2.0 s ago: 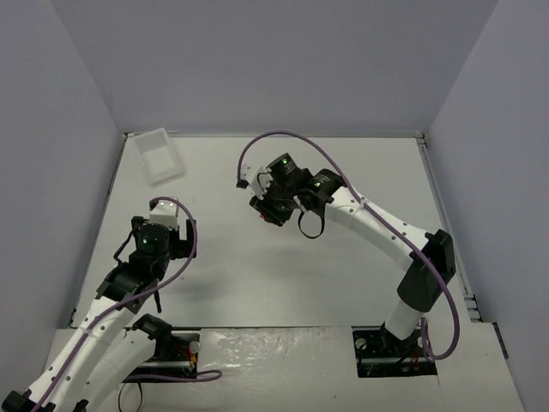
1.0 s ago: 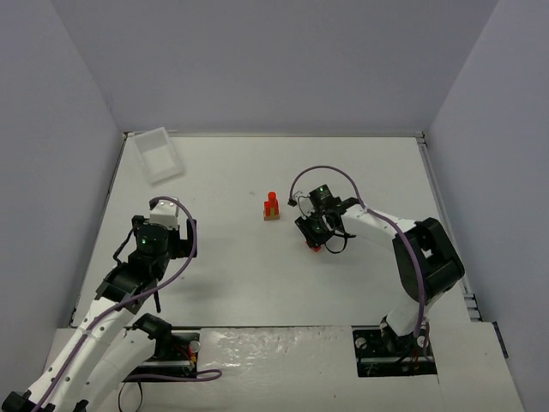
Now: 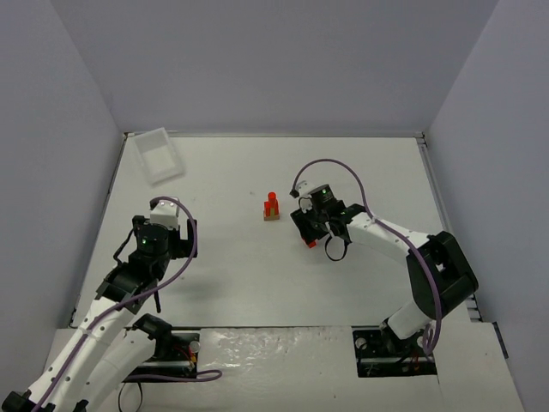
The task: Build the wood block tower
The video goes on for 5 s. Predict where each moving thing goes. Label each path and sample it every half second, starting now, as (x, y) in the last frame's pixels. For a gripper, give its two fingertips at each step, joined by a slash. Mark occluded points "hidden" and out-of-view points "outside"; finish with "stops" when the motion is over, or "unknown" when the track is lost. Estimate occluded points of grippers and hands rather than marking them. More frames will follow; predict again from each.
red triangular roof block: (311, 241) (311, 241) (311, 241) (311, 241) (308, 231) (293, 175) (281, 185) (273, 190) (272, 189) (268, 180) (265, 172)
robot's right gripper: (303, 236)/(314, 229) (303, 242)/(312, 236) (303, 239)/(310, 234) (304, 239)/(310, 236) (305, 232)/(309, 230) (292, 175)/(294, 170) (278, 189)/(278, 184) (271, 194)/(271, 189) (270, 191)/(270, 186) (268, 191)/(268, 186) (263, 170)/(263, 165)

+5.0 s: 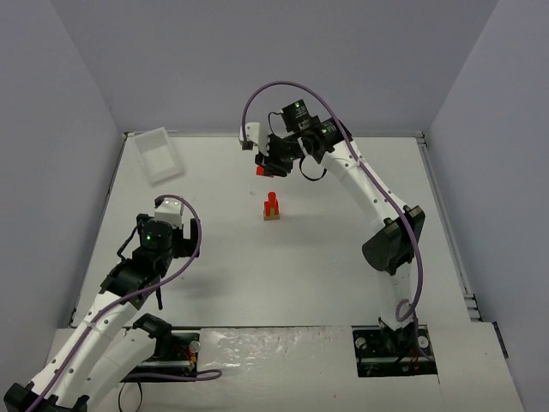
red triangular roof block: (265, 172) (270, 183) (272, 187) stops
robot's right gripper: (263, 172)/(264, 167) (268, 184)/(268, 179) (269, 188)/(270, 184) (270, 190)/(270, 186) (270, 192)/(270, 187) stops

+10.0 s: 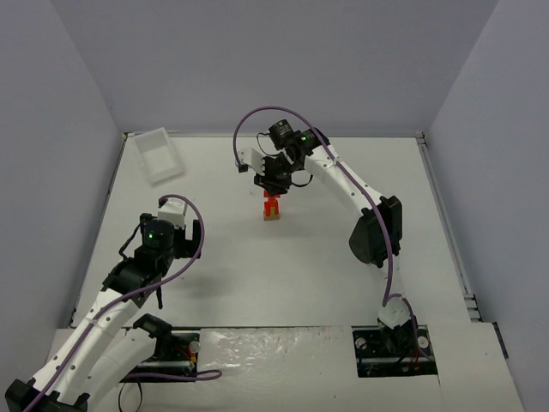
robot's left gripper: (164, 232)/(196, 236) (164, 232)/(196, 236) (164, 232)/(196, 236) (164, 232)/(196, 236) (164, 232)/(196, 236) (164, 232)/(196, 236) (158, 231)/(191, 233) (143, 226)/(178, 226) (140, 229)/(175, 230) (144, 230)/(179, 229) (147, 229)/(181, 228)
robot's right gripper: (268, 194)/(268, 190) (268, 194)/(268, 189) (268, 194)/(268, 189) (268, 194)/(268, 189) (268, 195)/(268, 188) (266, 189)/(266, 179) (284, 160)/(291, 147) (371, 164)/(394, 158) (393, 207)/(431, 208) (398, 209)/(436, 215) (397, 206)/(434, 214)

